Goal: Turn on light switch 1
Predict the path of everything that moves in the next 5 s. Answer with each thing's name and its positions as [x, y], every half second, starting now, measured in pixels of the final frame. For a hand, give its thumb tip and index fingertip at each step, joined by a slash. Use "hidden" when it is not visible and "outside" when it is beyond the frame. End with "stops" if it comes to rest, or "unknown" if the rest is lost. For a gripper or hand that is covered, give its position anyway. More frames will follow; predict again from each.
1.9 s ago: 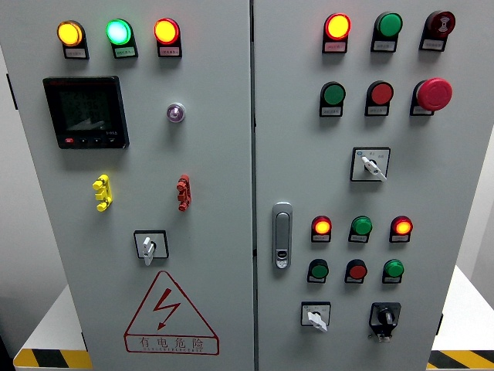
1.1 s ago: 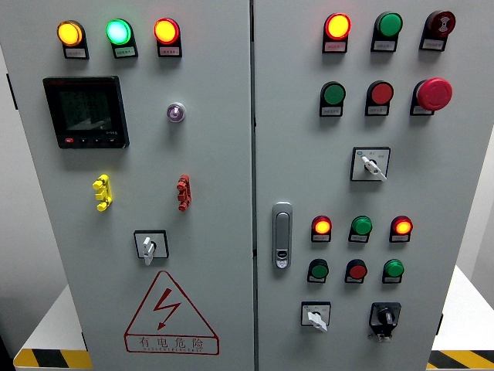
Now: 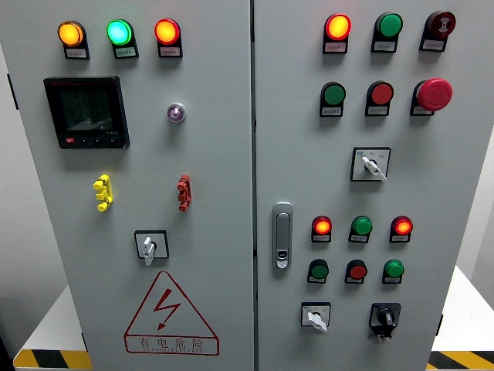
grey robot hand: outside outside [95, 366]/[106, 350] [110, 324]/[122, 312] [132, 289]/[137, 285] [137, 272]/[138, 271] [142, 259]/[139, 260] [147, 256]/[142, 256] [150, 255]/[144, 256] [152, 250]/[144, 253] [153, 247]/[145, 252]

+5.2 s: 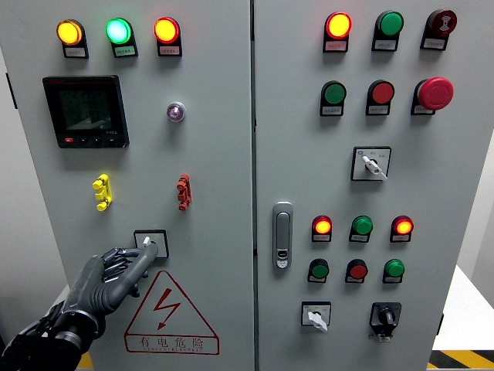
robot's left hand: [143, 263] [146, 265] [148, 264] [148, 263] [150, 262] [150, 262] [148, 260] [151, 257] stops

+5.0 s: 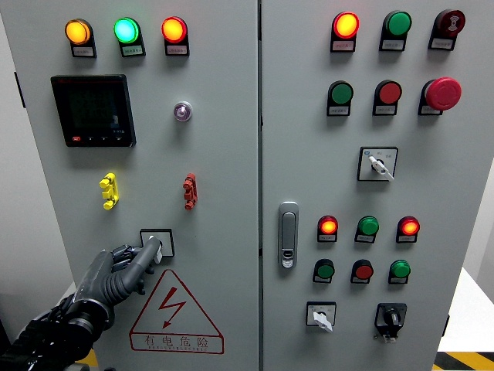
grey robot hand: [155, 240]/[149, 251] [152, 242]/[146, 253] [150, 241]/[146, 254] [152, 238]/[145, 254] [156, 240]/[143, 255] [151, 243]/[139, 258] [140, 254]/[131, 264] [121, 284]/[128, 289] [93, 355]/[114, 349] outside outside

